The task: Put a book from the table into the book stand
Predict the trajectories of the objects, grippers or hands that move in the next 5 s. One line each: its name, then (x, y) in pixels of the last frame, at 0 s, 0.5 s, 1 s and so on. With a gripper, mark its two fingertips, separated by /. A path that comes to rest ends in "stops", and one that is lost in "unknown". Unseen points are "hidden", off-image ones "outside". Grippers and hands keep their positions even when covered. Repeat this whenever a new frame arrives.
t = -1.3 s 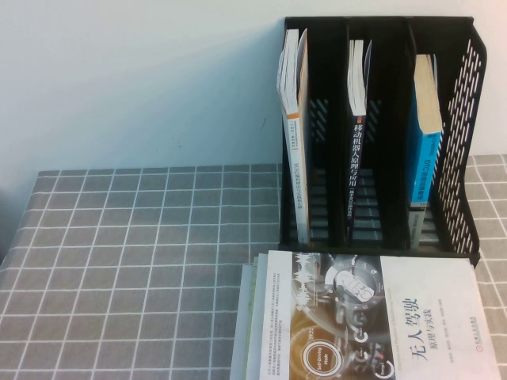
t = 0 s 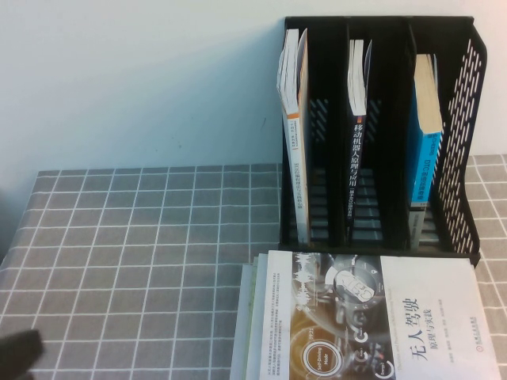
white and brown self-driving book: (375, 328) (375, 328) (375, 328) (375, 328) (365, 326) (347, 323) (341, 322) (336, 322) (331, 322) (317, 322) (302, 322)
robot's left gripper: (33, 335)/(33, 335) (132, 303)/(132, 303) (188, 293)/(190, 290) (189, 212)/(189, 212) (99, 201)/(99, 200) (148, 254)/(151, 252) (195, 294)/(220, 271) (202, 301)/(217, 276) (217, 319)/(230, 291) (238, 321)/(252, 295) (234, 319)/(247, 296)
robot's right gripper: outside outside outside outside (505, 347)/(505, 347) (457, 344)/(457, 344) (452, 343)/(452, 343) (449, 343)/(449, 343) (446, 341)/(446, 341) (433, 343)/(433, 343) (415, 337)/(415, 337)

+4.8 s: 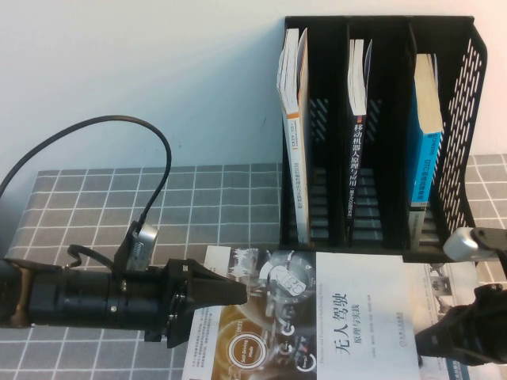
white and brown self-driving book: (303, 322) (302, 322) (297, 317) (293, 311) (288, 255) (333, 159) (397, 84) (410, 106) (417, 116) (424, 125) (430, 128)
robot's left gripper: (238, 321)/(252, 297) (211, 316)/(223, 292) (226, 334)/(239, 313) (230, 321)/(233, 316) (221, 237)/(225, 233) (282, 76)/(290, 72) (369, 12)/(378, 7) (367, 39)/(377, 35) (413, 25)/(425, 24) (426, 43)/(437, 43) (405, 36)/(419, 33)
robot's right gripper: (414, 343)/(414, 343) (414, 337)/(415, 337) (415, 337)/(415, 337) (417, 341)/(418, 341) (502, 271)/(502, 271) outside outside outside outside outside outside

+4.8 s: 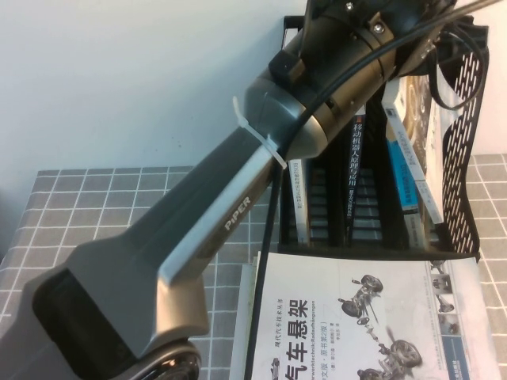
white and brown self-driving book: (428, 131) (433, 123) (438, 126) (444, 142) (443, 145) (442, 147) stops
robot's left gripper: (403, 48)/(416, 46) (434, 17)/(446, 14) (447, 2)/(459, 0) (427, 21)/(478, 11) outside outside outside (181, 10)/(181, 10) (204, 110)/(204, 110) (197, 117)/(197, 117) (39, 69)/(39, 69)
robot's right gripper: outside outside outside outside outside (478, 288)/(478, 288) (418, 273)/(418, 273) (412, 242)/(412, 242) (402, 213)/(402, 213) outside outside

